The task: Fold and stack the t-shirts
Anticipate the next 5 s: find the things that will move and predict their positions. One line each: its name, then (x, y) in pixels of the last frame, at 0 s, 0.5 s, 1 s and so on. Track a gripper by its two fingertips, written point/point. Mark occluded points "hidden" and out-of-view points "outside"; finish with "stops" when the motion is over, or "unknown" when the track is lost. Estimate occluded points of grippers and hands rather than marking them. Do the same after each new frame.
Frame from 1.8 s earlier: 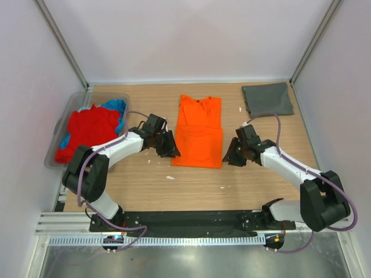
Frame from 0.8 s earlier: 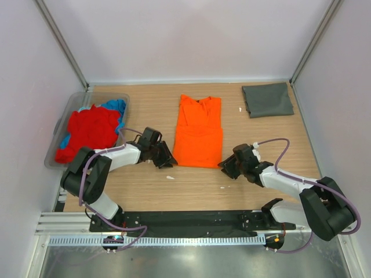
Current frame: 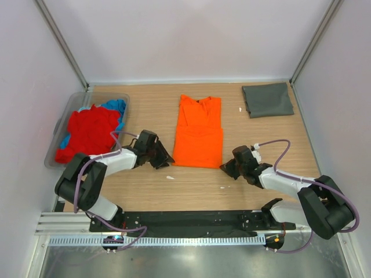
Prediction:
orange t-shirt: (198, 133) (199, 134) (199, 137) (199, 138) (199, 139) (199, 138) (199, 129) (200, 121) (198, 114) stops
robot's left gripper: (169, 164)/(173, 161) (172, 163)/(172, 163) (168, 167)/(173, 164) (175, 167)/(176, 166) (175, 170)/(175, 170) (177, 163)/(177, 163) (177, 130)/(177, 130) (177, 103)/(177, 103) (180, 94)/(181, 94) (165, 95)/(167, 93) (180, 96)/(182, 94)
robot's right gripper: (221, 167)/(221, 167) (222, 168)/(222, 168) (224, 171)/(224, 171) (224, 171)/(224, 171) (225, 171)/(225, 171) (225, 161)/(225, 161) (227, 129)/(227, 129) (227, 102)/(227, 102) (221, 95)/(221, 95) (216, 100)/(222, 103) (216, 118)/(223, 121)

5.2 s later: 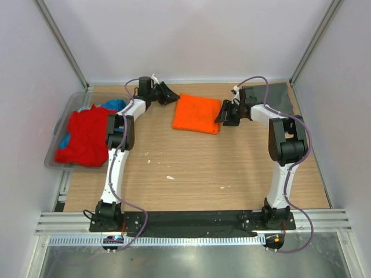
orange t-shirt: (197, 114) (197, 114) (197, 116) (196, 126) (195, 135) (195, 140) stops
robot's left gripper: (178, 99)/(180, 97) (177, 98)/(179, 95) (171, 107)/(173, 104) (179, 122)/(179, 122) (175, 145)/(176, 144) (171, 132)/(174, 130) (180, 121)/(181, 120) (180, 119)/(182, 117) (178, 131)/(180, 130) (174, 149)/(176, 148) (173, 149)/(175, 148)
robot's right gripper: (215, 122)/(223, 125) (214, 125)/(222, 127) (213, 130)/(216, 131) (214, 132)/(215, 133) (217, 151)/(218, 151) (218, 149)/(222, 151) (218, 152)/(222, 153) (218, 146)/(224, 148) (215, 125)/(224, 127) (213, 126)/(221, 128) (207, 125)/(216, 126)

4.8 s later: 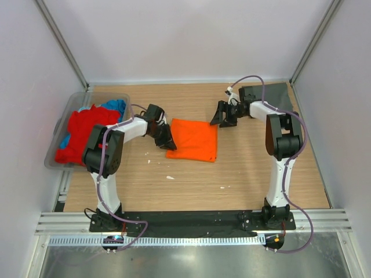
orange t-shirt: (192, 140) (192, 140) (192, 140) (192, 140) (192, 141) (196, 141) (212, 134) (238, 120) (252, 111) (261, 104) (262, 100)
robot's left gripper: (173, 149)/(175, 148) (173, 149)/(175, 148) (173, 149)/(175, 148) (173, 149)/(175, 148) (173, 149)/(175, 148) (172, 134)/(175, 132) stops
robot's right gripper: (210, 125)/(219, 127) (206, 124)/(215, 127) (208, 126)/(218, 130) (206, 127)/(216, 130) (211, 133)/(211, 133) (217, 131)/(217, 131) (231, 121)/(231, 121) (251, 105)/(251, 105) (263, 95)/(263, 95) (275, 87)/(275, 87) (277, 82)/(277, 82)

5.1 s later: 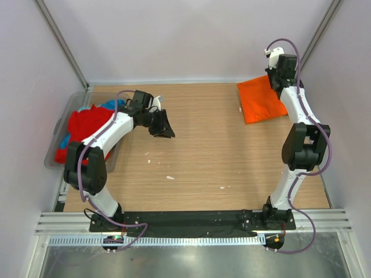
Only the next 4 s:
orange t-shirt: (263, 99) (265, 99) (270, 98) stops
robot's left gripper: (171, 136)/(174, 135) (172, 137)/(175, 136) (172, 136)/(175, 135) (172, 137)/(175, 136) (172, 137)/(175, 136) (174, 137)/(177, 136) (173, 135)/(176, 134) (172, 124)/(176, 123) (155, 118)/(169, 118)
robot's right gripper: (277, 80)/(277, 80) (282, 81)/(282, 81) (286, 81)/(286, 81) (282, 84)/(282, 84) (281, 82)/(290, 81) (264, 96)/(266, 96) (252, 117)/(254, 118) (237, 116)/(243, 116) (242, 118)/(262, 122)

